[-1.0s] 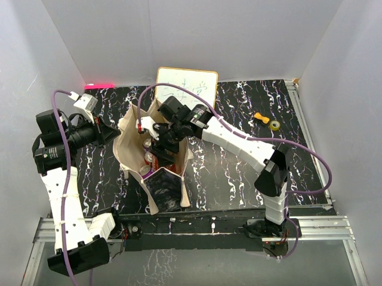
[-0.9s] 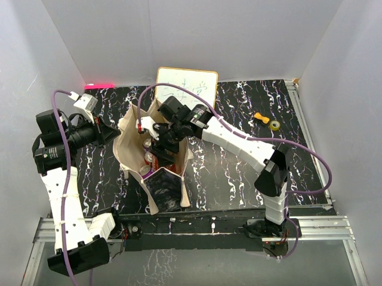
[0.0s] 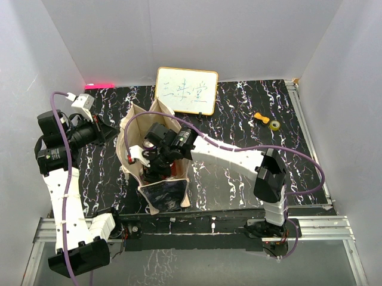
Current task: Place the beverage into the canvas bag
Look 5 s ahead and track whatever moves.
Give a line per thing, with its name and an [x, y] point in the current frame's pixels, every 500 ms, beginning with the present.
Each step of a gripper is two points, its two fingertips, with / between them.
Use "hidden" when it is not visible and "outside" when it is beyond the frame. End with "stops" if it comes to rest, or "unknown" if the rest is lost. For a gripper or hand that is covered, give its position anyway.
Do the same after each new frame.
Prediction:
beige canvas bag: [155, 156] [154, 156] [153, 156] [152, 156] [153, 156] [155, 156] [158, 155] [162, 154] [160, 155] stops
red soda can: [169, 171] [170, 173] [171, 175] [172, 176] [172, 176] [172, 177] [173, 177] hidden hidden hidden [174, 177]
robot's left gripper: [119, 129]/[119, 129] [118, 130]/[118, 130] [117, 130]/[118, 130] [118, 133]/[121, 134] [117, 146]/[127, 146] [125, 150]/[126, 150] [128, 145]/[128, 144] [128, 146]/[128, 146] [128, 149]/[128, 148] stops
robot's right gripper: [154, 191]/[152, 176] [155, 195]/[154, 180] [155, 197]/[154, 181] [155, 196]/[155, 181] [156, 196]/[157, 181] [156, 197]/[156, 181] [157, 197]/[157, 181] [160, 199]/[159, 183] [161, 201]/[160, 181] [160, 200]/[159, 180] [160, 191]/[158, 171]

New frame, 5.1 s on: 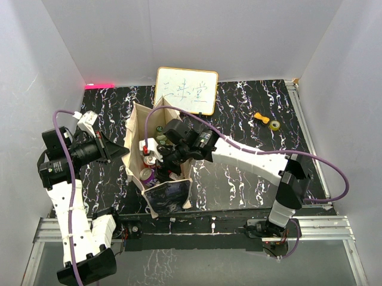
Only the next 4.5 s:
robot's left gripper: [129, 149]/[129, 149] [127, 146]/[131, 147] [114, 136]/[131, 140] [63, 117]/[93, 117] [54, 112]/[86, 111] [66, 108]/[94, 106] [62, 103]/[90, 99] [68, 108]/[97, 107] [64, 110]/[93, 107] [56, 110]/[86, 107]
robot's right gripper: [159, 190]/[158, 170] [155, 156]/[160, 134] [156, 120]/[171, 99] [214, 70]/[240, 64] [219, 70]/[245, 63] [233, 72]/[259, 67] [234, 85]/[260, 79] [251, 93]/[280, 85] [257, 97]/[285, 90] [258, 100]/[286, 95]

